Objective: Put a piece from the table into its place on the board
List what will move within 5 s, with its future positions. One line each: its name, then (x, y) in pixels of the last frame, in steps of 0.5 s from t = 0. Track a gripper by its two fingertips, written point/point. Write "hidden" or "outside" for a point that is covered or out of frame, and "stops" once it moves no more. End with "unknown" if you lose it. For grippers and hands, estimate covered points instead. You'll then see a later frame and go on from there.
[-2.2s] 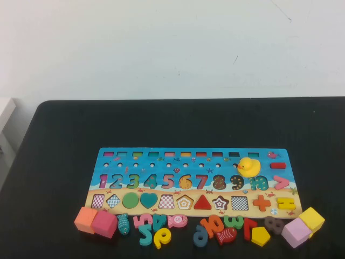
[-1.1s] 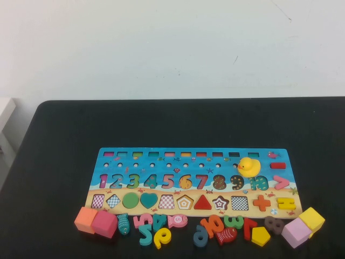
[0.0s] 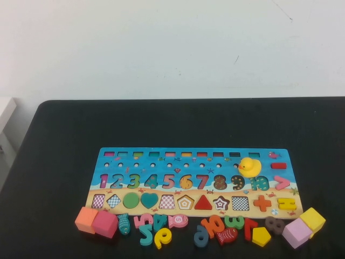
robot's right gripper: outside outside outside (290, 243)/(290, 242) (263, 252)/(277, 234) (255, 255)/(275, 241) (248, 245)/(268, 233) (250, 239)/(269, 228) (249, 239)/(268, 228) (253, 240)/(271, 229) (253, 240)/(268, 229)

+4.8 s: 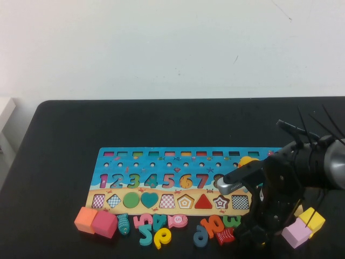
yellow pentagon piece: (260, 236) hidden hidden hidden (188, 201) stops
robot's right gripper: (253, 239)/(270, 229) (251, 245)/(266, 233) (256, 233)/(270, 220) (220, 212)/(231, 198) (186, 204)/(198, 192) (180, 205)/(193, 194) (181, 208)/(194, 197) (181, 208)/(195, 197) (181, 200)/(194, 188) (180, 198)/(181, 198) (178, 208)/(179, 207)

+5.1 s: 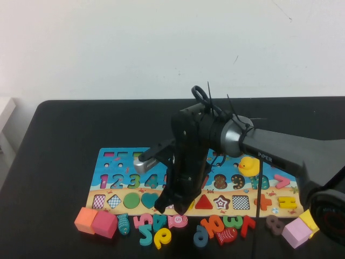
robot's right gripper: (179, 210)/(180, 210) (181, 209)/(182, 208) (162, 145)/(163, 145) (243, 176)/(243, 175) outside outside outside outside outside outside outside

